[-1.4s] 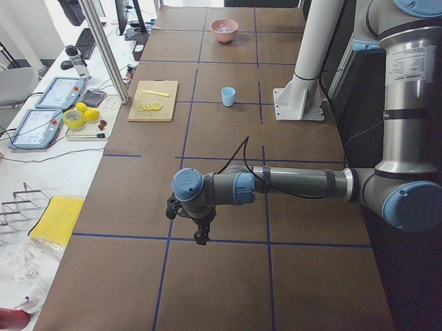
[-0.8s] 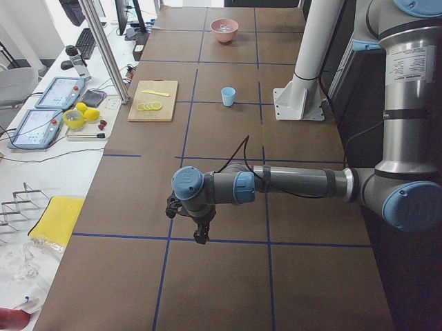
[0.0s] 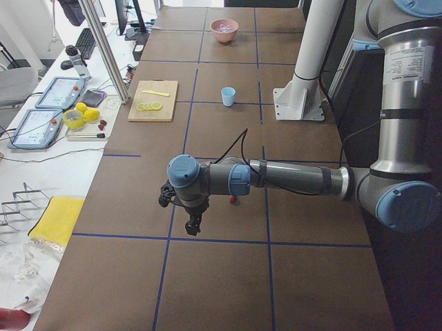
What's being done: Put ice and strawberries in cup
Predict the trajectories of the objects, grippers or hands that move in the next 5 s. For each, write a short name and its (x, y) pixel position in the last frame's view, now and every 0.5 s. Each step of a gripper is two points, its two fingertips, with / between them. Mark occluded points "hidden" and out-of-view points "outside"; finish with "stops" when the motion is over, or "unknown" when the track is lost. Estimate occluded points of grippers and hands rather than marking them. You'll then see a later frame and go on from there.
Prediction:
clear ice cube: (228, 29) (228, 29) (228, 29) (228, 29) (228, 29) (228, 28) (227, 25) (226, 22) (223, 26) (220, 41) (220, 57)
robot's right gripper: (233, 4)/outside (230, 10)/(228, 4) (231, 22)/(229, 16) (233, 30)/(230, 23) (234, 32)/(230, 26) (232, 31)/(231, 29) (232, 30)/(231, 28) (230, 25)/(229, 23) (226, 25)/(225, 23) (222, 45)/(221, 43) (223, 58)/(222, 55)

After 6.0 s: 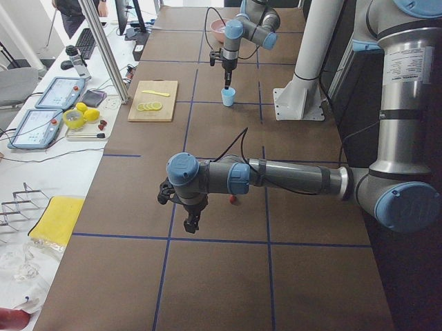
robot's right gripper: (228, 90)/(228, 86) (231, 93)/(231, 89) (232, 93)/(232, 86) (231, 90)/(231, 80) (224, 82)/(224, 72) (220, 58)/(218, 50) (220, 38)/(216, 32) (226, 22)/(220, 16) (229, 17)/(223, 12) (227, 22)/(222, 17) (228, 30)/(223, 25)

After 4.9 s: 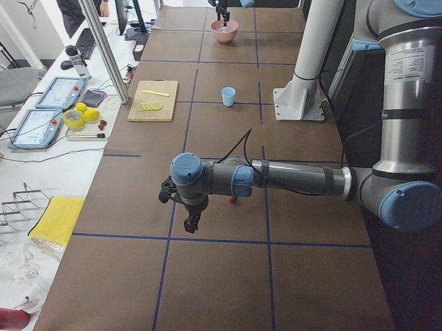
robot's right gripper: (228, 29)/(222, 23) (229, 32)/(223, 27) (229, 33)/(224, 29) (230, 35)/(225, 30) (229, 35)/(226, 32) (228, 33)/(226, 32) (224, 24)/(223, 22) (218, 24)/(218, 23) (215, 41)/(215, 40) (218, 62)/(218, 60) (222, 83)/(223, 80)

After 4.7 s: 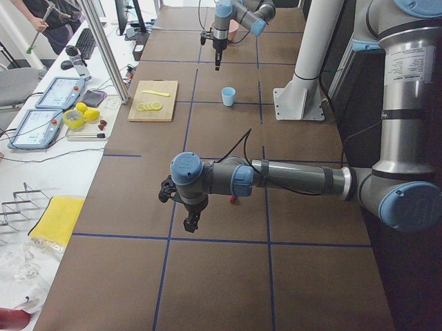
robot's right gripper: (220, 72)/(220, 69) (226, 89)/(226, 86) (230, 93)/(231, 90) (231, 93)/(231, 87) (230, 85)/(230, 76) (231, 64)/(228, 56) (227, 42)/(222, 35) (230, 21)/(224, 15) (232, 14)/(226, 9) (228, 20)/(223, 15) (228, 29)/(225, 23)

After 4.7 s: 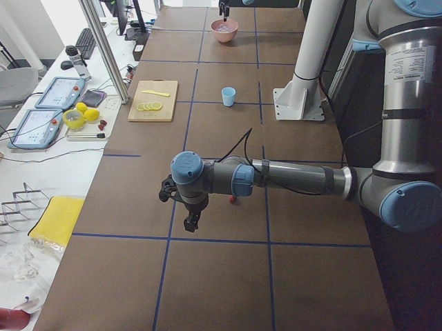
robot's right gripper: (228, 24)/(224, 18) (229, 31)/(225, 25) (227, 31)/(225, 27) (226, 31)/(225, 29) (225, 27)/(224, 26) (222, 22)/(221, 20) (218, 31)/(217, 30) (220, 58)/(220, 57) (226, 77)/(226, 75) (228, 88)/(228, 85) (230, 89)/(230, 85)

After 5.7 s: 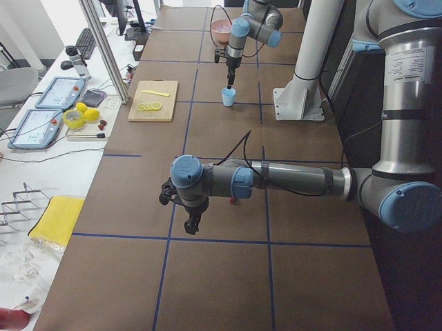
robot's left gripper: (196, 229)/(206, 207) (196, 229)/(205, 206) (193, 226)/(204, 204) (187, 221)/(198, 200) (186, 221)/(197, 199) (186, 221)/(197, 199) (185, 218)/(197, 196) (185, 211)/(197, 190) (201, 208)/(209, 188) (217, 209)/(223, 190) (225, 207)/(229, 189)
robot's right gripper: (231, 90)/(231, 80) (227, 81)/(227, 73) (220, 62)/(218, 53) (219, 33)/(215, 26) (226, 10)/(221, 4) (233, 1)/outside stops

